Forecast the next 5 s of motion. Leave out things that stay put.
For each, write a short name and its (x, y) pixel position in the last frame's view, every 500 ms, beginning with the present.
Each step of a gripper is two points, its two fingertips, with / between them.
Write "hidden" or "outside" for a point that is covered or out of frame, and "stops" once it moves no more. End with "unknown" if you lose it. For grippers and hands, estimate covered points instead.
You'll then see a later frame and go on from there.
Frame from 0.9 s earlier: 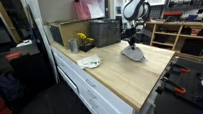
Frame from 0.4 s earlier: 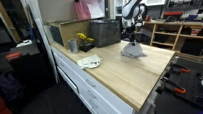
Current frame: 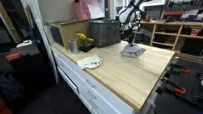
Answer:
grey cloth: (132, 51) (133, 51) (134, 53) (134, 53) (134, 54) stops
gripper: (132, 46)/(132, 46) (131, 46)/(131, 48) (127, 39)/(125, 43) (133, 40)/(127, 44) (138, 50)/(131, 53) (140, 57)/(131, 58) (142, 52)/(133, 53) (147, 40)/(137, 40) (149, 30)/(139, 31) (152, 24)/(144, 26) (157, 21)/(149, 23)

